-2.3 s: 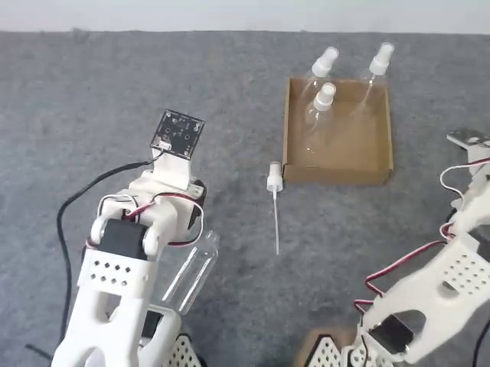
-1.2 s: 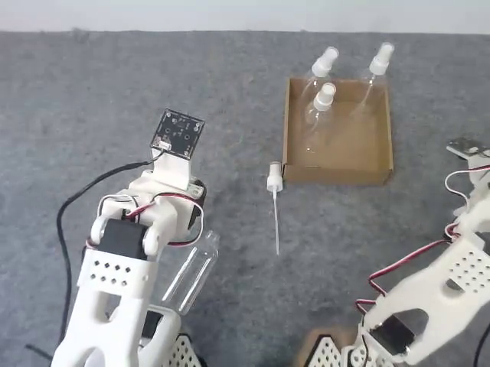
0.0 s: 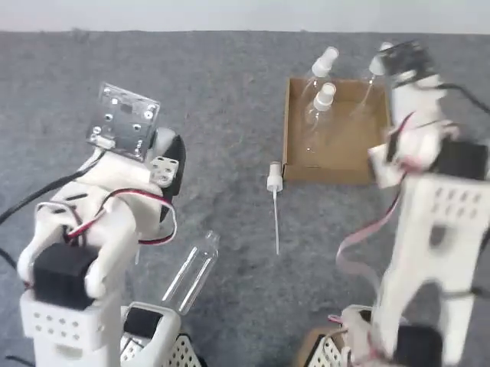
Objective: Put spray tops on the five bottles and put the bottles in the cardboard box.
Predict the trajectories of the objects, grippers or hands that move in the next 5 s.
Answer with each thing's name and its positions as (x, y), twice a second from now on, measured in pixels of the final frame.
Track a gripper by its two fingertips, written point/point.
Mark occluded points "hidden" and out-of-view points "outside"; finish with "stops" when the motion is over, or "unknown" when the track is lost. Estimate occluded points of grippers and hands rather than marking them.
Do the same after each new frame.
white spray top with tube: (158, 170) (142, 157) (145, 128) (164, 139) (184, 150) (204, 161) (212, 169) (222, 177) (226, 180) (231, 173) (252, 138)
clear plastic bottle: hidden hidden hidden hidden hidden (228, 216) (232, 213) (234, 210) (234, 211) (238, 204) (260, 168)
left gripper: (158, 133)/(177, 135) (136, 119)/(162, 122) (122, 86)/(149, 83) (144, 101)/(169, 99) (167, 117)/(189, 115) (190, 133)/(209, 131) (196, 142)/(220, 144) (197, 147)/(226, 151) (176, 133)/(205, 136) (177, 141)/(207, 145) (171, 175)/(210, 183)
right gripper: (385, 141)/(411, 136) (233, 212)/(253, 190) (191, 223)/(217, 200) (193, 221)/(218, 196) (194, 219)/(220, 192) (196, 216)/(221, 187) (203, 212)/(231, 186) (211, 207)/(241, 184) (211, 205)/(241, 183) (214, 196)/(246, 176) (230, 156)/(267, 141)

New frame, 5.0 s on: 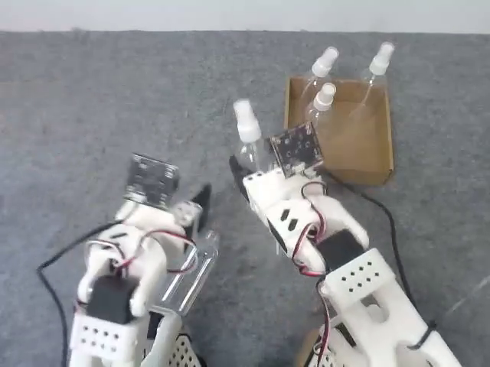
white spray top with tube: (252, 138) (226, 132) (265, 120) (342, 88) (381, 81) (377, 86) (375, 89) (372, 92) (371, 93) stops
clear plastic bottle: (260, 168) (236, 162) (270, 150) (339, 116) (372, 106) (369, 110) (367, 113) (365, 115) stops
left gripper: (171, 175)/(210, 183) (195, 185)/(239, 202) (198, 183)/(241, 202) stops
right gripper: (230, 156)/(267, 141) (206, 154)/(242, 136) (244, 144)/(280, 128) (319, 110)/(356, 102) (359, 98)/(393, 96) (356, 97)/(388, 97) (354, 99)/(385, 99) (351, 100)/(382, 100) stops

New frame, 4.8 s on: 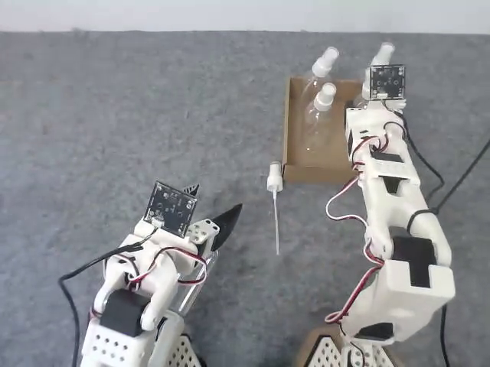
white spray top with tube: (368, 95) hidden hidden hidden hidden hidden hidden (378, 101) stops
clear plastic bottle: (361, 117) (364, 118) (367, 120) (369, 121) hidden hidden (369, 125) stops
clear plastic bottle: (191, 274) (191, 274) (191, 274) (191, 274) (191, 274) (191, 274) (191, 274) (191, 274) (192, 274) (206, 264) (267, 236)
left gripper: (199, 184)/(242, 203) (199, 184)/(242, 203) (199, 184)/(242, 203) (199, 184)/(242, 203) (199, 184)/(242, 203) (199, 184)/(242, 203) (173, 187)/(217, 209) (174, 239)/(210, 265) (182, 250)/(214, 272) (210, 239)/(234, 257) (275, 214)/(295, 232)
right gripper: (348, 102)/(379, 102) (351, 102)/(383, 102) (354, 101)/(388, 102) (356, 100)/(398, 103) (358, 101)/(411, 102) (366, 86)/(427, 87) (350, 141)/(406, 140) (393, 184)/(444, 188) (416, 207)/(462, 214) (421, 203)/(467, 211) (436, 185)/(483, 194)

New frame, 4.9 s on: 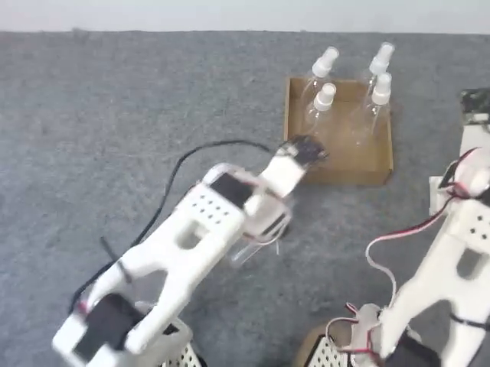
clear plastic bottle: (259, 238) (301, 231) (335, 225) (335, 225) hidden hidden hidden hidden hidden hidden hidden
white spray top with tube: (276, 195) (276, 195) (276, 195) (276, 195) (276, 195) (276, 195) (276, 195) (266, 190) (240, 180) stops
left gripper: (267, 214)/(287, 232) (306, 212)/(326, 232) (323, 199)/(346, 219) (263, 155)/(296, 170) (233, 168)/(266, 179) (202, 180)/(236, 188) (243, 184)/(272, 195) (260, 181)/(276, 187) (241, 171)/(253, 184) (249, 154)/(269, 167) (253, 158)/(268, 171)
right gripper: (436, 185)/(483, 194) outside outside (374, 176)/(420, 182) (355, 194)/(395, 206) (336, 211)/(371, 229) (394, 226)/(416, 237) (426, 245)/(449, 248) (431, 249)/(454, 248) stops

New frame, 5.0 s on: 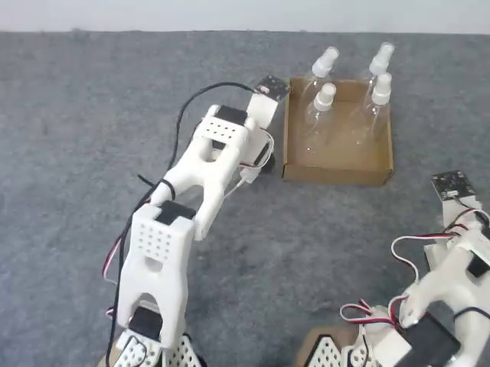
white spray top with tube: (240, 183) (226, 190) (217, 208) (210, 229) (208, 233) (208, 233) (199, 215) (176, 171) (153, 127) (158, 122) (171, 125)
left gripper: (253, 158)/(268, 171) (241, 164)/(253, 176) (230, 186)/(242, 197) (219, 212)/(231, 223) (217, 217)/(229, 228) (217, 216)/(230, 227) (203, 195)/(217, 204) (167, 144)/(185, 145) (131, 92)/(153, 86) (135, 85)/(157, 78) (149, 88)/(171, 82)
right gripper: (431, 249)/(454, 248) (432, 248)/(455, 248) (429, 241)/(452, 236) (424, 233)/(447, 222) (418, 215)/(440, 203) (410, 194)/(434, 184) (374, 188)/(399, 176) (294, 203)/(321, 186) (215, 219)/(242, 196) (198, 221)/(227, 198) (198, 220)/(227, 198)

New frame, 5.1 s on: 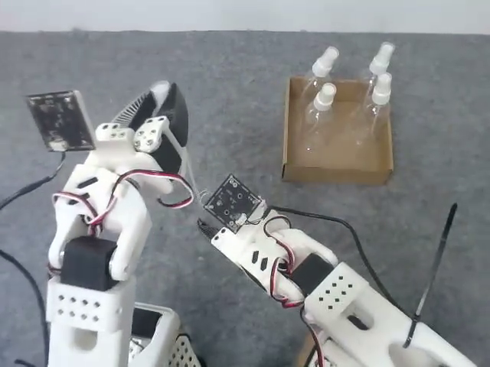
clear plastic bottle: (221, 219) (230, 213) (238, 209) (239, 211) (238, 214) (238, 214) (257, 170) (240, 154) (243, 164) (252, 175) (276, 175)
white spray top with tube: (173, 126) (199, 148) (225, 169) (226, 178) (229, 182) (231, 185) (250, 139) (230, 123) (235, 133) (246, 144) (272, 144)
left gripper: (152, 89)/(174, 83) (181, 117)/(202, 113) (209, 140)/(233, 143) (204, 140)/(240, 151) (189, 134)/(224, 142) (163, 135)/(200, 141) (183, 172)/(225, 184) (200, 184)/(247, 205) (201, 184)/(250, 207) stops
right gripper: (198, 220)/(227, 198) (206, 215)/(232, 188) (213, 211)/(237, 178) (213, 211)/(241, 180) (212, 205)/(242, 182) (212, 203)/(243, 181) (224, 154)/(264, 138) (210, 144)/(249, 127) (215, 154)/(253, 137) (223, 165)/(262, 149) (245, 159)/(286, 145)

